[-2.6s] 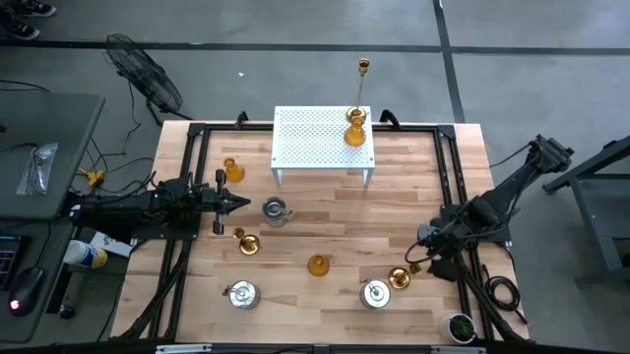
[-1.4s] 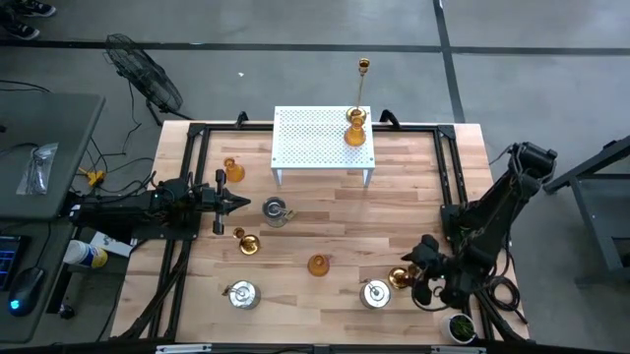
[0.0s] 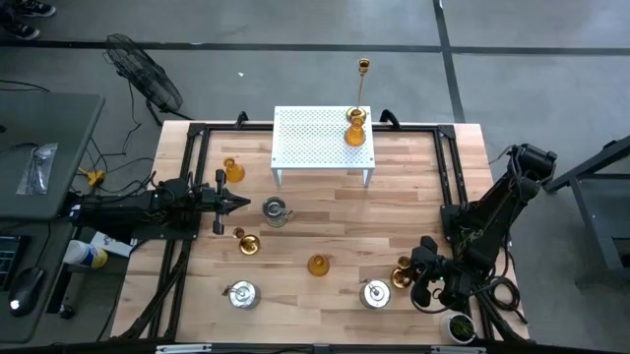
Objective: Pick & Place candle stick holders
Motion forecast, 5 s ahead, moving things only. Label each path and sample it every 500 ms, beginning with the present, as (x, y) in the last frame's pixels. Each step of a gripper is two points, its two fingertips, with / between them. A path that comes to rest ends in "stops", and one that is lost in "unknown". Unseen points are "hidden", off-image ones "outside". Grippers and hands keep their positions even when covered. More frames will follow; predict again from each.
medium gold candlestick holder: (402, 272) (398, 262) (394, 251) (391, 240) (373, 224) (354, 208) (337, 199) (324, 194) (312, 190) (306, 193) (307, 193)
robot's left gripper: (250, 203)/(250, 203) (250, 203)/(250, 203) (250, 203)/(250, 203) (250, 201)/(250, 201) (250, 202)/(250, 202) (248, 201)/(248, 201) (248, 199)/(248, 199) (244, 179)/(244, 188) (268, 169)/(268, 183) (297, 168)/(298, 184) (313, 172)/(313, 188)
robot's right gripper: (397, 273)/(398, 270) (396, 271)/(396, 271) (395, 256)/(395, 256) (385, 238)/(385, 238) (368, 217)/(368, 216) (351, 205)/(351, 205) (327, 200)/(327, 200) (314, 194)/(315, 193) (306, 186)/(306, 186) (302, 191)/(302, 191) (303, 191)/(303, 191)

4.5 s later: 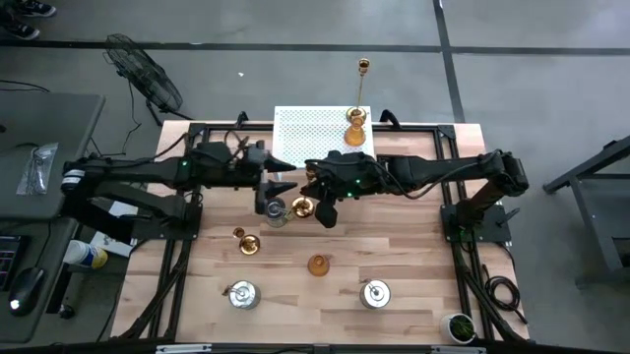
medium gold candlestick holder: (306, 193) (307, 193) (307, 193) (307, 193) (308, 191) (306, 171) (306, 132) (321, 106) (330, 98) stops
robot's left gripper: (297, 168)/(298, 184) (313, 172)/(313, 188) (317, 175)/(317, 187) (317, 181)/(317, 182) (316, 182)/(316, 183) (315, 162)/(315, 163) (308, 114)/(308, 114) (331, 91)/(331, 91) (336, 85)/(336, 86) stops
robot's right gripper: (302, 191)/(302, 191) (303, 191)/(303, 191) (303, 191)/(303, 191) (304, 191)/(304, 191) (303, 193)/(305, 188) (337, 190)/(341, 179) (377, 177)/(381, 167) (403, 163)/(407, 154) (411, 155)/(416, 147) (408, 151)/(413, 144) (405, 151)/(411, 143)

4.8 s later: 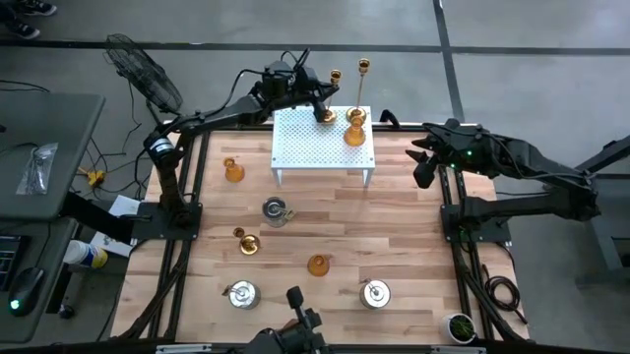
robot's left gripper: (337, 86)/(338, 87) (331, 85)/(332, 86) (331, 88)/(331, 88) (329, 88)/(330, 89) (330, 88)/(331, 90) (329, 86)/(332, 94) (317, 91)/(320, 100) (301, 104)/(304, 113) (266, 129)/(269, 138) (225, 159)/(229, 167) (209, 200)/(213, 209)

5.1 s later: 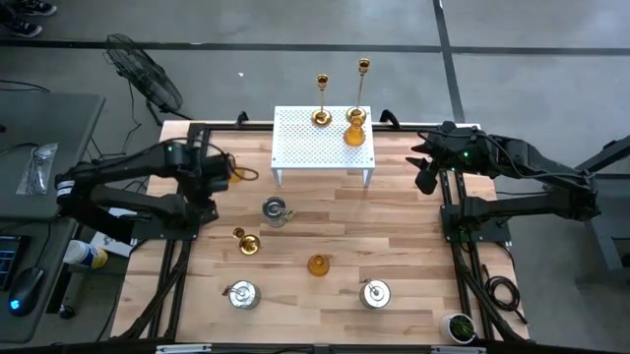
short gold candlestick holder: (246, 241) (246, 241) (246, 241) (246, 241) (246, 241) (246, 241) (246, 241) (249, 239) (249, 239) (247, 223) (253, 180)
robot's left gripper: (208, 205)/(211, 214) (217, 223)/(216, 235) (233, 220)/(232, 235) (236, 232)/(233, 248) (242, 231)/(242, 245) (247, 228)/(249, 243) (249, 227)/(251, 240) (252, 233)/(252, 237) (253, 237)/(253, 238) (249, 219)/(249, 219) (255, 172)/(256, 172)
robot's right gripper: (406, 158)/(410, 150) (401, 163)/(405, 155) (396, 166)/(400, 158) stops

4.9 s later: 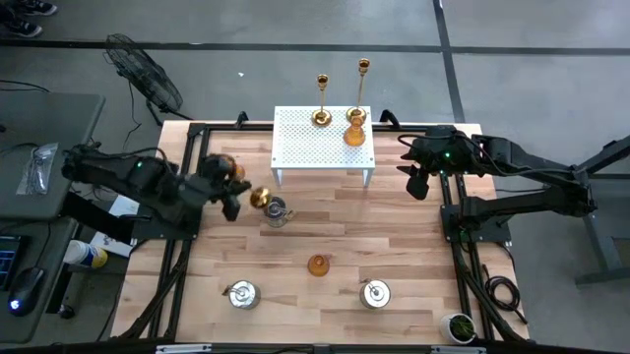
short gold candlestick holder: (249, 189) (271, 147) (282, 122) (287, 105) (287, 104) (288, 104) (287, 102) (287, 101) (289, 104) stops
robot's left gripper: (251, 181)/(251, 182) (276, 139)/(276, 139) (289, 111)/(290, 111) (292, 101)/(293, 101) (292, 98)/(293, 98) (293, 98)/(293, 98) (292, 93)/(293, 94) (290, 94)/(291, 94) (290, 97)/(291, 98) (293, 101)/(294, 101) (292, 102)/(293, 103)

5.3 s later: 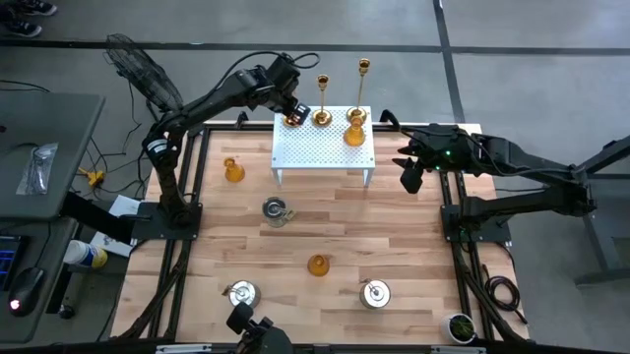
robot's left gripper: (290, 104)/(292, 106) (290, 104)/(295, 108) (281, 96)/(292, 104) (278, 93)/(290, 102) (275, 96)/(287, 105) (268, 105)/(273, 109) (301, 124)/(301, 125) (327, 116)/(327, 116) (328, 134)/(328, 134) (305, 139)/(305, 139) (290, 137)/(290, 137)

